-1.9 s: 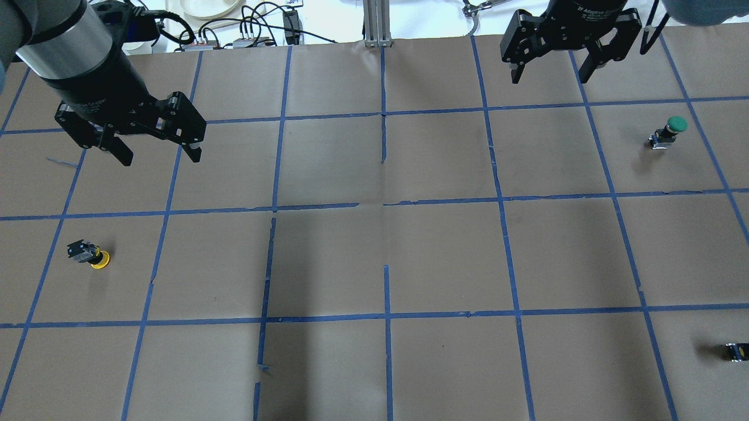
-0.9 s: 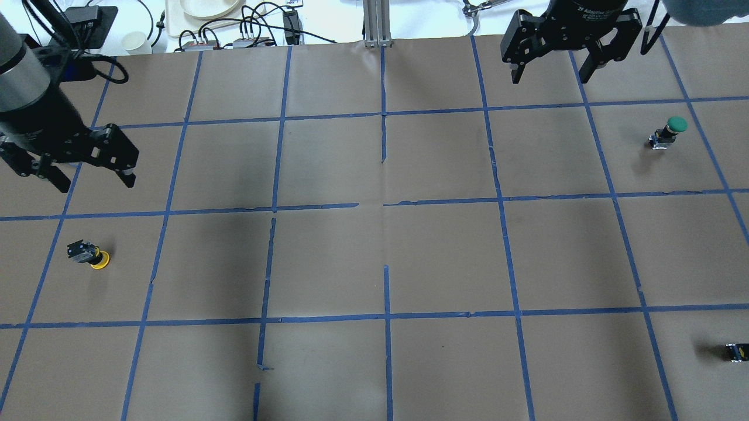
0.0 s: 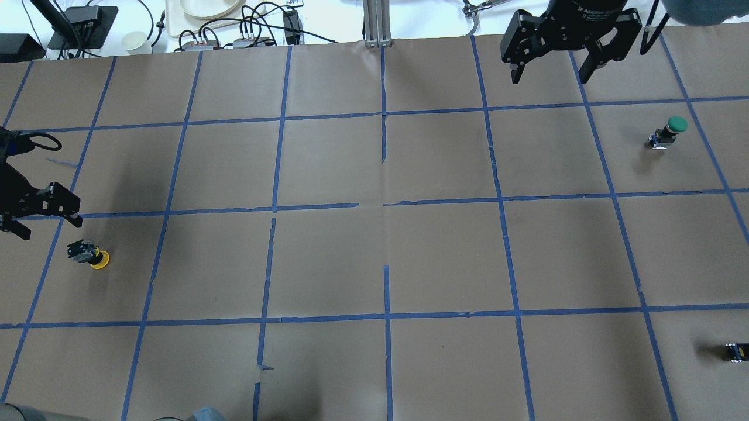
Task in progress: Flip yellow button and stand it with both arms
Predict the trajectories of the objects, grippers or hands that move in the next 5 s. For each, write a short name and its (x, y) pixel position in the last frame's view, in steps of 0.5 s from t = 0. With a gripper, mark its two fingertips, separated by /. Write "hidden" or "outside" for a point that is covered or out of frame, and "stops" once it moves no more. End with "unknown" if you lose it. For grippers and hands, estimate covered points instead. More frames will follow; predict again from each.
yellow push button: (89, 255) (89, 255) (89, 255) (89, 255) (89, 255) (89, 255) (95, 252) (116, 244) (179, 216) (265, 182) (346, 137)
robot's left gripper: (30, 235)/(78, 223) (65, 243)/(107, 231) (60, 250)/(104, 240) (59, 250)/(103, 239) (59, 253)/(101, 239) (66, 251)/(99, 239) (76, 249)/(95, 243) (91, 240)/(107, 232) (157, 211)/(172, 203) (249, 178)/(260, 166) (328, 133)/(335, 113)
robot's right gripper: (517, 79)/(579, 79) (518, 79)/(580, 79) (518, 79)/(580, 79) (517, 79)/(579, 79) (517, 78)/(579, 78) (517, 77)/(579, 77) (517, 77)/(579, 77) (516, 77)/(578, 77) (517, 77)/(579, 76) (534, 67)/(597, 67) (627, 44)/(687, 49)

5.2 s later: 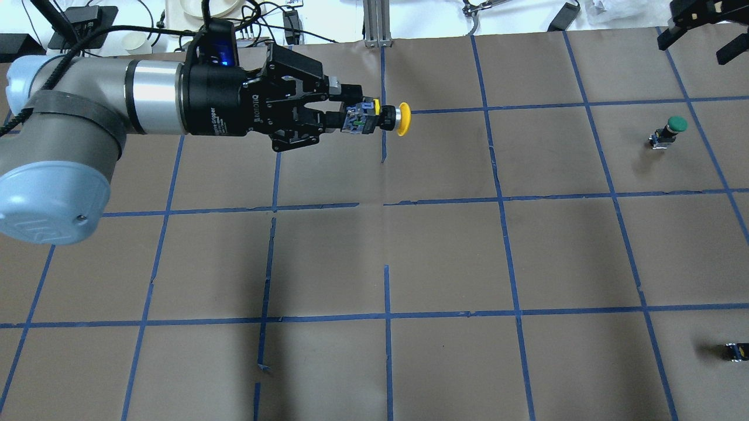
yellow push button: (377, 117) (413, 87) (420, 72) (420, 65) (420, 61) (420, 58) stops
robot's left gripper: (357, 120)/(362, 96) (397, 93)/(398, 64) (403, 80)/(404, 48) (402, 71)/(404, 40) (403, 67)/(404, 37) (403, 64)/(404, 35) (403, 64)/(404, 34) stops
robot's right gripper: (659, 45)/(713, 59) (637, 43)/(669, 82) (577, 20)/(588, 77) outside/(509, 60) outside/(477, 66) outside/(478, 59) outside/(465, 64) (446, 10)/(447, 90) (443, 5)/(444, 90) (437, 12)/(441, 94) (432, 16)/(436, 92)

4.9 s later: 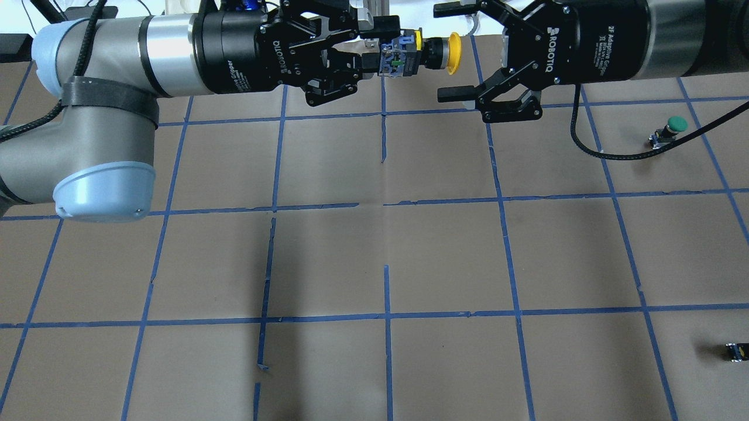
yellow push button: (419, 53) (419, 52) (420, 51) (422, 53) (424, 76) (470, 166) (544, 200) (592, 207) (657, 207) (691, 211) (706, 225)
robot's left gripper: (402, 59)/(403, 28) (402, 60)/(403, 29) (402, 62)/(403, 31) (393, 75)/(394, 13) (372, 70)/outside (355, 69)/outside (339, 96)/(353, 41) (298, 111)/(327, 68) (239, 138)/(282, 112) (178, 146)/(235, 137) (153, 151)/(215, 153)
robot's right gripper: (433, 16)/(436, 92) (430, 20)/(434, 88) (426, 35)/(428, 73) (426, 33)/(429, 72) (427, 58)/(432, 93) (466, 149)/(483, 169) (541, 189)/(564, 200) (584, 198)/(606, 208) (652, 197)/(675, 205) (686, 205)/(709, 211) (700, 217)/(724, 223)

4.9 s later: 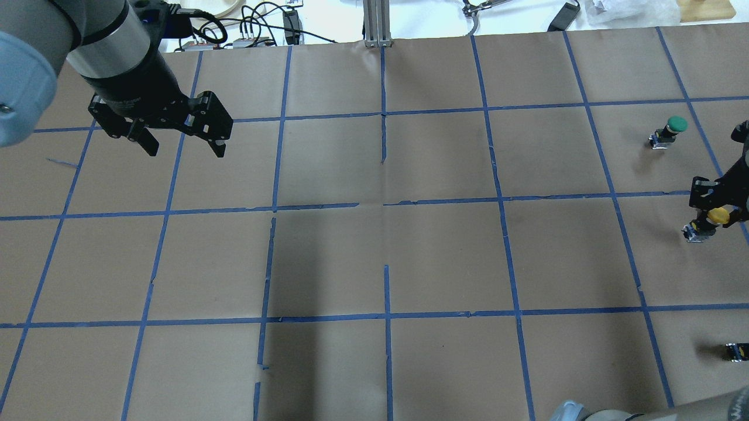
robot's left gripper: (158, 151)/(219, 152) (147, 142)/(207, 140) (147, 137)/(207, 134) (146, 138)/(207, 134) (145, 138)/(206, 134) (145, 138)/(206, 134) (145, 139)/(206, 136) (145, 140)/(207, 136) (144, 140)/(205, 137) (139, 141)/(201, 138) (135, 145)/(198, 142)
robot's right gripper: (699, 216)/(723, 222) (703, 218)/(726, 225) (700, 222)/(723, 229) (704, 215)/(736, 224) (702, 191)/outside (707, 143)/outside (650, 97)/(717, 100) (550, 96)/(612, 103) (535, 100)/(597, 104) (522, 103)/(584, 106) (496, 108)/(556, 108)

